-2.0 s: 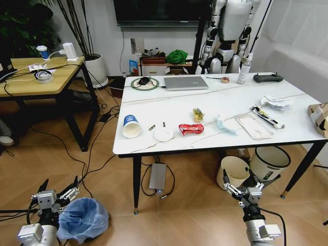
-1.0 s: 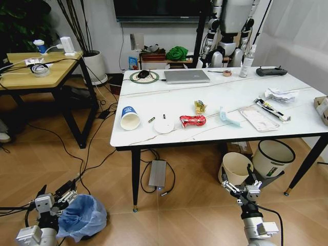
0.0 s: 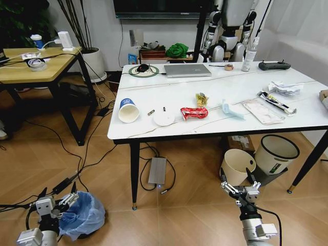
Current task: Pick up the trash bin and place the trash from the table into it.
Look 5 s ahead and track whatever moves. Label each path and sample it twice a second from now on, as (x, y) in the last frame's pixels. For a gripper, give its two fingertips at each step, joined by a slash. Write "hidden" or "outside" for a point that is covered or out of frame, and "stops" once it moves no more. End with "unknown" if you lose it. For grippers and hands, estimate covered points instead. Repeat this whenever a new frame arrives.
trash bin with blue liner: (80, 216) (79, 214) (78, 213) (76, 212) (73, 210) (69, 209) (66, 207) (63, 206) (61, 204) (59, 203) (58, 201)
blue and white paper cup: (129, 111) (128, 107) (127, 102) (126, 98) (125, 93) (124, 88) (123, 83) (122, 77) (121, 72) (120, 66) (119, 59)
robot's left gripper: (47, 189)/(73, 183) (47, 191)/(73, 184) (47, 191)/(73, 185) (49, 188)/(75, 183) (52, 185)/(77, 181) (53, 184)/(78, 181) stops

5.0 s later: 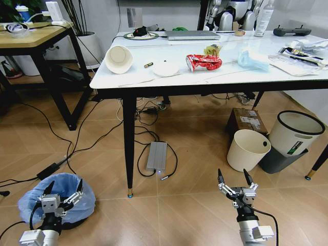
robot's left gripper: (54, 183)/(79, 180) (54, 181)/(80, 181) (42, 170)/(69, 175) (2, 165)/(36, 172) (7, 156)/(35, 170) outside/(9, 169) outside (6, 155)/(24, 174) (1, 158)/(26, 170) (7, 173)/(31, 179) (22, 184)/(38, 191)
robot's right gripper: (243, 171)/(221, 171) (241, 169)/(219, 171) (242, 168)/(220, 169) (237, 164)/(215, 166) (235, 164)/(214, 166) (228, 162)/(207, 164) (224, 160)/(203, 162) (224, 166)/(203, 170) (222, 167)/(201, 169) (211, 171)/(192, 174) (204, 173)/(185, 178)

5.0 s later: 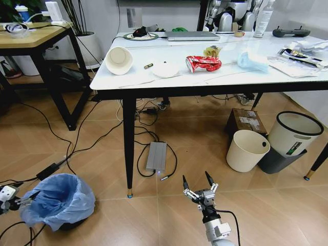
trash bin with blue liner: (58, 201) (58, 201) (58, 201) (59, 201) (59, 202) (58, 203) (60, 205) (67, 206) (87, 209) (107, 212) (126, 218)
robot's left gripper: (22, 184)/(38, 191) outside/(18, 196) (18, 187)/(39, 188) (20, 194)/(41, 193) (30, 196)/(44, 196) (32, 200)/(35, 200) (35, 200)/(35, 200) (52, 192)/(52, 192) (80, 190)/(80, 190) (96, 188)/(96, 188) (111, 192)/(111, 192)
robot's right gripper: (204, 173)/(185, 178) (202, 174)/(183, 178) (201, 174)/(182, 178) (200, 173)/(182, 178) (201, 173)/(182, 177) (201, 172)/(182, 176) (201, 171)/(182, 176) (202, 171)/(183, 175) (206, 171)/(186, 175) (214, 173)/(194, 176) (218, 176)/(198, 179)

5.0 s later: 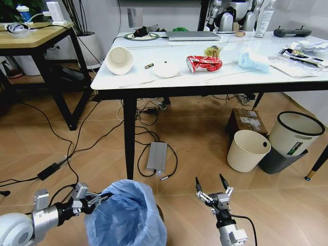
blue and white paper cup: (120, 60) (120, 60) (120, 60) (120, 60) (120, 61) (120, 65) (122, 71) (123, 78) (124, 83) (125, 89) (126, 94)

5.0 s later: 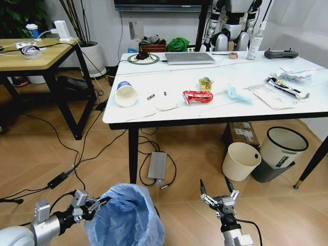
trash bin with blue liner: (125, 221) (126, 222) (127, 223) (128, 224) (129, 225) (130, 226) (130, 227) (132, 227) (133, 227) stops
blue and white paper cup: (126, 94) (127, 99) (128, 104) (128, 107) (129, 112) (130, 116) (131, 119) (131, 123) (132, 126) (132, 129) (133, 132)
robot's left gripper: (110, 196)/(110, 196) (110, 197)/(110, 197) (111, 198)/(111, 198) (112, 198)/(113, 198) (114, 199)/(114, 199) (114, 199)/(114, 199) (115, 201)/(115, 201) stops
robot's right gripper: (223, 178)/(202, 182) (222, 178)/(201, 181) (223, 180)/(202, 184) (230, 184)/(209, 188) (230, 182)/(208, 185) (230, 180)/(208, 183) (236, 180)/(214, 182) (235, 178)/(213, 181) (231, 179)/(209, 183) (234, 176)/(212, 180) (233, 175)/(211, 179)

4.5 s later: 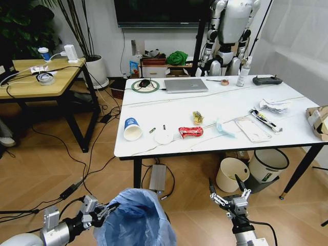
trash bin with blue liner: (135, 227) (134, 225) (133, 222) (130, 225) (126, 228) (121, 230) (111, 230) (107, 229) (109, 228) (111, 227) (113, 225)
robot's left gripper: (119, 202)/(119, 202) (117, 201)/(117, 201) (116, 199)/(116, 199) (113, 197)/(113, 197) (115, 198)/(115, 198) (106, 203)/(106, 203) (93, 205)/(93, 205) (89, 203)/(89, 203) (93, 201)/(93, 201) (94, 200)/(94, 200) (95, 200)/(96, 200)
robot's right gripper: (234, 176)/(212, 180) (233, 175)/(211, 179) (232, 176)/(210, 179) (239, 173)/(216, 176) (243, 158)/(219, 162) (228, 140)/(210, 151) (188, 134)/(175, 149) (162, 127)/(148, 139) (156, 129)/(142, 140) (144, 127)/(129, 137) (145, 127)/(131, 137)

